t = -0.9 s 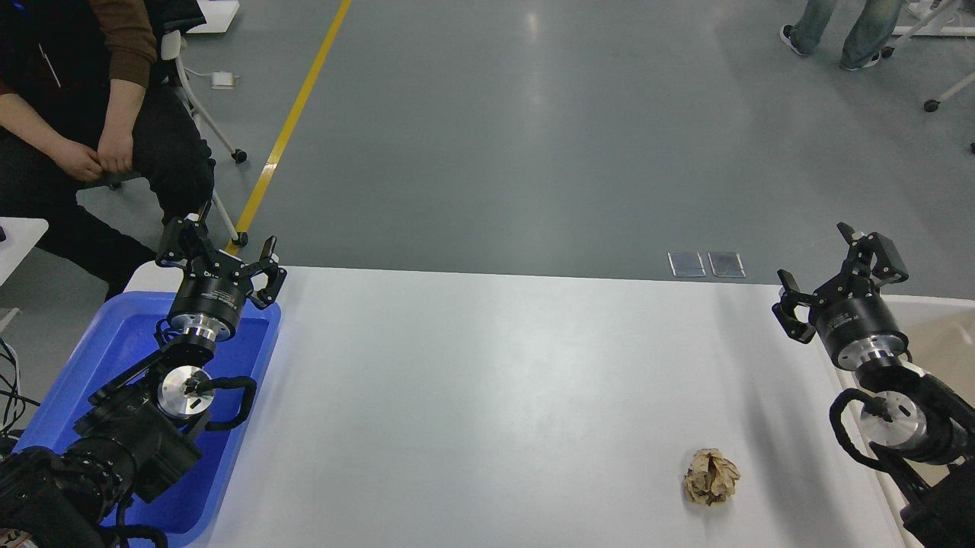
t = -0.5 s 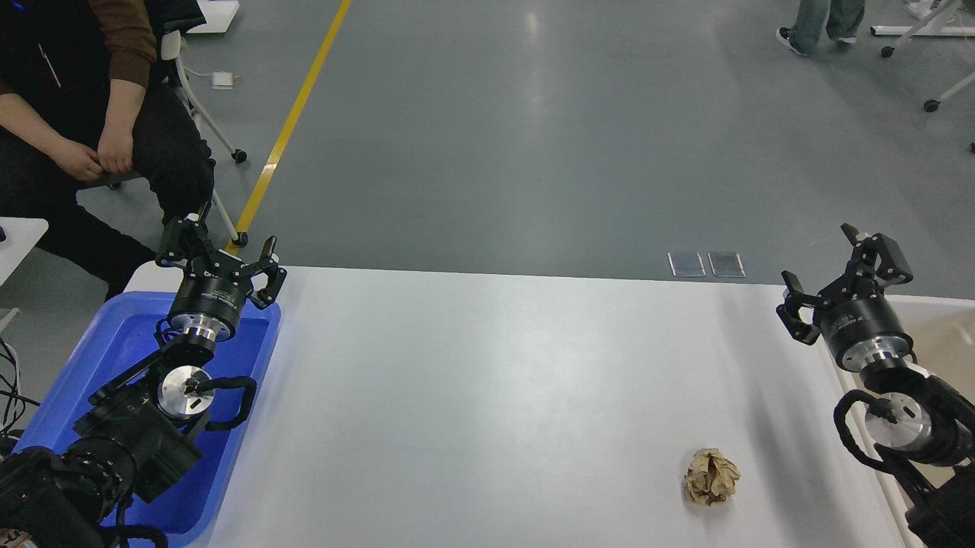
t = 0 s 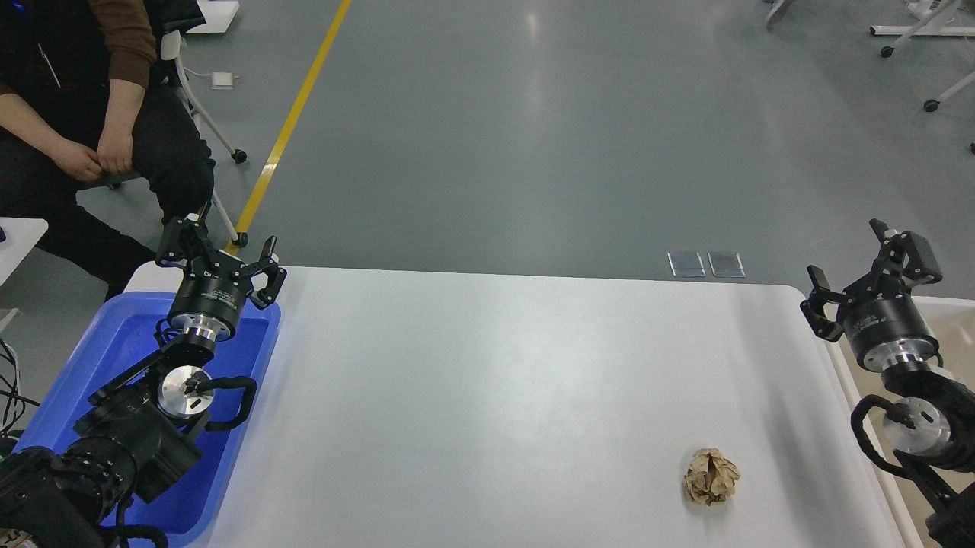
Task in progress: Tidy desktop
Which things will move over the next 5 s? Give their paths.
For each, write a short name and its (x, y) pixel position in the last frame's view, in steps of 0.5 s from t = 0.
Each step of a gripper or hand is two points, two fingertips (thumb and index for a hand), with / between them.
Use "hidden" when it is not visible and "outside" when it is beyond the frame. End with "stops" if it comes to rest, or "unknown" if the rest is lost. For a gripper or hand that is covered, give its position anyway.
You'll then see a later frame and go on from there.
crumpled brown paper ball: (711, 476) (711, 476) (711, 476) (711, 476) (711, 476) (711, 476) (711, 476) (711, 476) (710, 475) (706, 471) (701, 460)
robot's right gripper: (889, 222)/(828, 263) (902, 232)/(842, 272) (936, 220)/(875, 263) (844, 209)/(830, 261) (754, 285)/(796, 295) (717, 398)/(758, 374) (680, 433)/(717, 404) (677, 458)/(714, 431) (673, 475)/(710, 447) (687, 458)/(687, 458) (692, 456)/(692, 456)

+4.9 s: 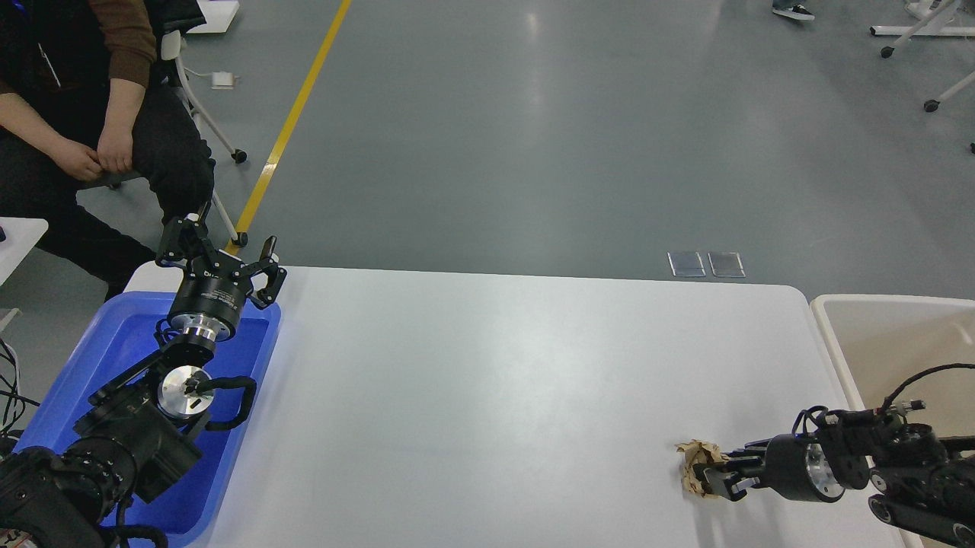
crumpled brown paper ball: (704, 469) (684, 416) (701, 280) (782, 162) hidden hidden hidden (970, 390) (958, 396) hidden hidden
hand on the left: (99, 158)/(102, 172) (99, 158)/(102, 172) (99, 158)/(102, 172) (99, 158)/(102, 172) (97, 151)/(100, 163) (90, 139)/(90, 150) (93, 145)/(93, 155) (97, 150)/(95, 160) (98, 153)/(97, 164) stops
robot's right gripper: (692, 458)/(692, 458) (671, 395)/(671, 395) (685, 266)/(685, 266) (749, 142)/(749, 142) (957, 111)/(957, 111) outside outside outside outside (970, 342)/outside outside/(962, 248)

